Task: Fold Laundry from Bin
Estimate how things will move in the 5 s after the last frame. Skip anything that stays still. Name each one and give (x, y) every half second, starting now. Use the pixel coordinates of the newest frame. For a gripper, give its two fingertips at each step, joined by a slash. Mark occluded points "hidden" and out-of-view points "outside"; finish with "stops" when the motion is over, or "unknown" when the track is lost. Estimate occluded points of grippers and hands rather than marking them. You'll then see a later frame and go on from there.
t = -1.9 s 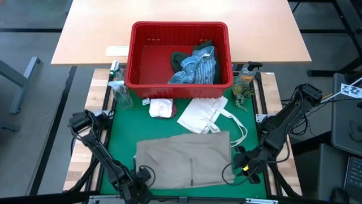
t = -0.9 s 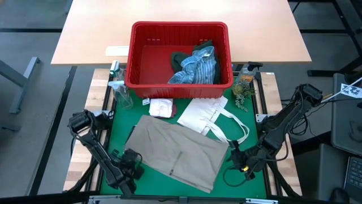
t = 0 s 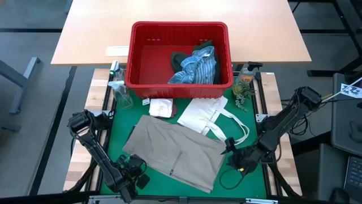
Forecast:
beige trousers: (176, 153) (176, 153) (176, 153) (176, 153) (175, 154) (177, 156) (181, 159) (186, 162) stops
robot's left gripper: (140, 167)/(141, 168) (141, 166)/(142, 167) (142, 166)/(143, 167) (147, 167)/(148, 168) (155, 163)/(156, 164) (174, 165)/(175, 166) (187, 169)/(188, 170) (167, 165)/(167, 167) (174, 177)/(175, 178) (186, 177)/(186, 179) (160, 168)/(161, 169)
robot's right gripper: (225, 164)/(221, 154) (223, 160)/(218, 152) (220, 158)/(216, 153) (218, 157)/(217, 156) (216, 159)/(216, 159) (218, 159)/(218, 159) (221, 159)/(221, 159) (223, 158)/(222, 157) (218, 158)/(218, 157) (201, 156)/(201, 155) (195, 155)/(194, 155)

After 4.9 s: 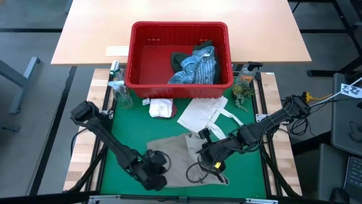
beige trousers: (186, 160) (181, 162) (176, 163) (173, 164) (173, 163) stops
robot's left gripper: (166, 170)/(166, 171) (146, 170)/(147, 172) (146, 172)/(147, 173) (144, 176)/(145, 177) (141, 182)/(141, 183) (145, 180)/(145, 181) (162, 163)/(163, 165) (172, 166)/(172, 167) (166, 159)/(167, 160) (152, 150)/(153, 151) (136, 144)/(138, 144)
robot's right gripper: (197, 154)/(197, 153) (179, 153)/(179, 152) (165, 153)/(165, 152) (162, 154)/(162, 153) (160, 154)/(159, 147) (160, 154)/(159, 145) (177, 164)/(175, 155) (191, 166)/(189, 157) (193, 168)/(190, 160) stops

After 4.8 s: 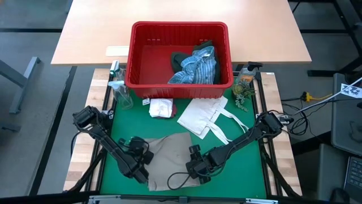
robot's left gripper: (137, 144)/(139, 145) (146, 152)/(147, 153) (159, 153)/(160, 154) (150, 145)/(151, 145) (146, 146)/(148, 147) (156, 142)/(157, 143) (157, 131)/(159, 132) (161, 121)/(162, 122) (161, 112)/(165, 118) (166, 113)/(169, 120) (166, 113)/(168, 120)
robot's right gripper: (194, 169)/(191, 161) (194, 169)/(191, 161) (194, 169)/(191, 161) (194, 169)/(191, 161) (194, 169)/(191, 161) (194, 169)/(191, 161) (194, 169)/(191, 161) (197, 167)/(195, 158) (199, 163)/(197, 154) stops

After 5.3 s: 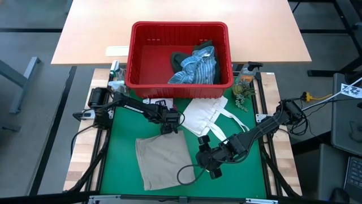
small white folded garment: (161, 108) (161, 108) hidden hidden (170, 131) (170, 137) (167, 138) (160, 134) (164, 144) (167, 157) (168, 163)
maroon folded garment: (166, 111) (166, 111) hidden hidden (177, 136) (177, 143) (174, 145) (167, 139) (169, 148) (172, 161) (174, 167)
robot's left gripper: (166, 113)/(168, 119) (167, 116)/(167, 116) (169, 116)/(169, 116) (171, 121)/(171, 122) (170, 137)/(170, 137) (170, 143)/(170, 144) (167, 145)/(167, 145) (160, 140)/(161, 141) (165, 148)/(165, 148) (171, 167)/(171, 170) (174, 171)/(175, 179)
robot's right gripper: (199, 163)/(197, 154) (206, 159)/(203, 151) (212, 149)/(210, 140) (216, 147)/(214, 138) stops

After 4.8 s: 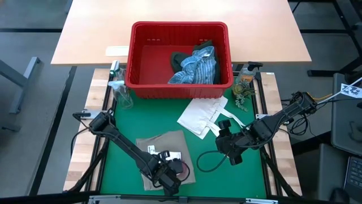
robot's left gripper: (174, 171)/(176, 177) (177, 172)/(179, 179) (178, 173)/(180, 180) (172, 178)/(173, 185) (157, 186)/(159, 193) (152, 183)/(154, 189) (152, 180)/(154, 187) (155, 184)/(157, 190) (157, 167)/(160, 173) (157, 139)/(160, 144) (149, 137)/(152, 141)
robot's right gripper: (218, 148)/(216, 139) (218, 149)/(215, 140) (218, 150)/(215, 141) (210, 156)/(207, 147) (199, 167)/(196, 158) (194, 170)/(191, 162) (190, 174)/(188, 166) (191, 174)/(189, 166) (187, 166)/(186, 158) (180, 142)/(180, 135) (181, 143)/(182, 136)

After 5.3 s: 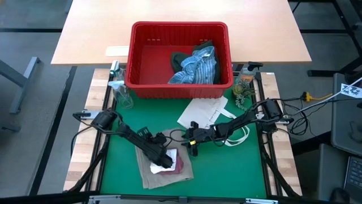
beige trousers: (164, 159) (163, 159) (163, 159) (163, 158) (157, 150) (153, 144) stops
small white folded garment: (163, 161) (164, 162) (164, 162) (164, 161) (157, 153) (153, 147) stops
maroon folded garment: (171, 165) (171, 165) (171, 165) (171, 165) (164, 156) (160, 151) stops
robot's left gripper: (147, 136)/(150, 141) (155, 145)/(158, 150) (171, 172)/(173, 178) (176, 180)/(178, 184) (165, 165)/(165, 167) (172, 168)/(172, 168) (192, 140)/(192, 141) (192, 119)/(193, 122) (176, 90)/(177, 93) (152, 91)/(153, 93) (169, 95)/(170, 96)
robot's right gripper: (181, 143)/(182, 136) (183, 143)/(183, 136) (191, 155)/(190, 146) (202, 167)/(198, 158) (207, 164)/(202, 155) (203, 145)/(202, 135) (202, 97)/(206, 88) (209, 66)/(214, 60) (210, 64)/(215, 59) (208, 64)/(213, 58) (208, 57)/(214, 53)

